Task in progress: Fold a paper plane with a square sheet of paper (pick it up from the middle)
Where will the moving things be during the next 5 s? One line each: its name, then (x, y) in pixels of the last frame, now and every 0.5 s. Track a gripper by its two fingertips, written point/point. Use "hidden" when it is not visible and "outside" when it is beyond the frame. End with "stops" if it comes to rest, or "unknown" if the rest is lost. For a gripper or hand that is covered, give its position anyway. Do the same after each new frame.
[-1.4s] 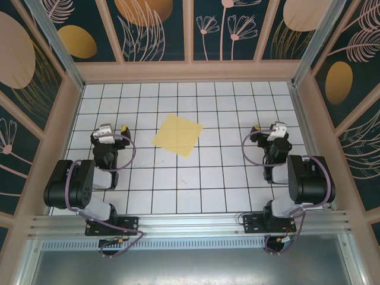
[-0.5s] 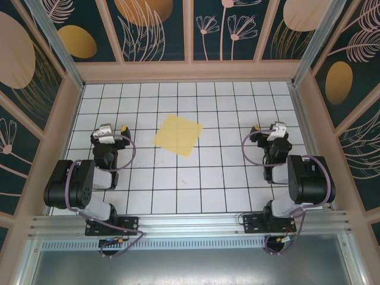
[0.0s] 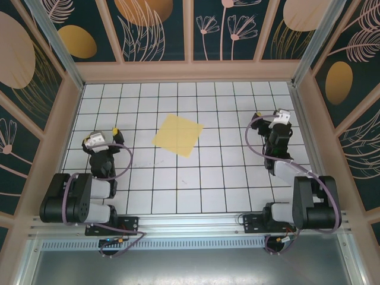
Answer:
yellow paper sheet: (178, 135) (178, 135) (178, 135) (181, 137) (186, 141) (193, 147) (201, 155) (201, 155) (201, 155) (200, 155) (194, 144)
robot's left gripper: (92, 135)/(113, 129) (91, 111)/(109, 100) (107, 121)/(123, 111) (107, 121)/(124, 112) (109, 123)/(125, 113) (109, 123)/(125, 113) (109, 124)/(125, 114) (110, 125)/(125, 114) (110, 125)/(126, 115) (110, 125)/(126, 115) (130, 133)/(138, 126)
robot's right gripper: (260, 114)/(280, 119) (217, 102)/(236, 107) (187, 116)/(205, 115) (195, 124)/(212, 122) (198, 132)/(216, 129) (191, 136)/(209, 133) (202, 147)/(221, 144) (193, 153)/(212, 151) (193, 154)/(211, 151) (196, 152)/(207, 150) (191, 136)/(195, 138)

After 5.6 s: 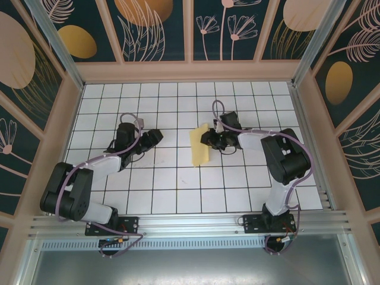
yellow paper sheet: (200, 145) (202, 147) (196, 150) stops
robot's left gripper: (156, 139)/(162, 135) (185, 132)/(187, 132) (190, 135)/(190, 135) (187, 140)/(187, 140) (187, 141)/(187, 141) (187, 141)/(188, 140) (188, 137)/(190, 136) (184, 132)/(190, 130) (182, 132)/(188, 130) (184, 133)/(189, 131) (186, 134)/(190, 133)
robot's right gripper: (201, 141)/(204, 143) (203, 143)/(206, 145) (199, 146)/(202, 147) (194, 148)/(197, 149) (194, 146)/(202, 148) (195, 144)/(205, 145) (198, 146)/(203, 146) stops

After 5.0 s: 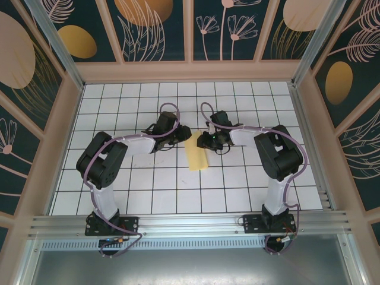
robot's left gripper: (186, 134)/(190, 133) (188, 138)/(191, 136) (188, 138)/(191, 137) (188, 139)/(192, 137) (188, 141)/(191, 140) stops
robot's right gripper: (199, 146)/(204, 147) (200, 146)/(204, 147) (200, 146)/(204, 147) (199, 146)/(204, 147) (199, 146)/(204, 147) (198, 145)/(204, 146) (205, 130)/(212, 132) (197, 144)/(199, 145) (199, 149)/(201, 150) (203, 151)/(205, 152) (197, 155)/(200, 156)

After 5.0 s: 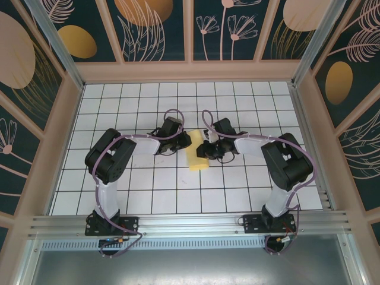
robot's right gripper: (197, 155)/(199, 156) (201, 162)/(204, 162) (207, 165)/(209, 165) (203, 152)/(206, 152) (202, 142)/(204, 143) (201, 137)/(203, 137) (199, 133)/(200, 133) (196, 131)/(198, 132) (201, 127)/(203, 128) (199, 138)/(201, 139) (205, 151)/(207, 152)

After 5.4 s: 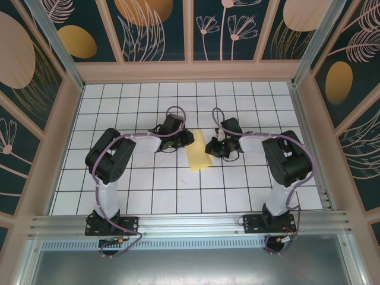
robot's left gripper: (189, 140)/(192, 139) (200, 127)/(202, 127) (201, 133)/(203, 132) (201, 132)/(203, 132) (201, 132)/(203, 131) (201, 132)/(203, 131) (201, 132)/(203, 131) (201, 131)/(202, 131) (201, 131)/(203, 131) (205, 134)/(207, 133) (207, 140)/(208, 140)
robot's right gripper: (206, 152)/(208, 153) (206, 152)/(208, 153) (206, 152)/(208, 153) (205, 150)/(207, 150) (201, 145)/(203, 146) (205, 153)/(206, 154) (210, 165)/(211, 165) (207, 147)/(208, 147) (207, 156)/(209, 157) stops

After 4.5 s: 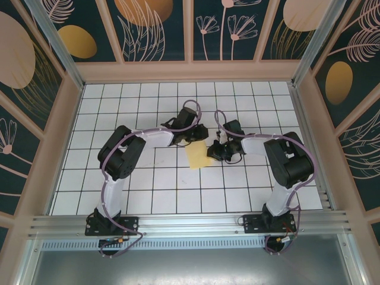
yellow paper sheet: (197, 148) (197, 148) (197, 148) (197, 148) (197, 148) (198, 149) (198, 150) (192, 153) (178, 156) (180, 155) (186, 152)
robot's left gripper: (205, 134)/(207, 134) (207, 140)/(208, 140) (206, 142)/(207, 141) (206, 140)/(207, 140) (197, 128)/(199, 127) (196, 122)/(198, 121) (183, 114)/(188, 113) (165, 130)/(174, 128) (156, 145)/(164, 142) (157, 148)/(165, 144) (173, 152)/(179, 149)
robot's right gripper: (207, 156)/(208, 157) (207, 156)/(208, 157) (207, 156)/(208, 157) (207, 157)/(208, 157) (207, 157)/(208, 157) (208, 157)/(209, 157) (205, 140)/(206, 141) (195, 153)/(197, 154) (178, 146)/(180, 146) (183, 138)/(185, 138) (199, 138)/(201, 139)

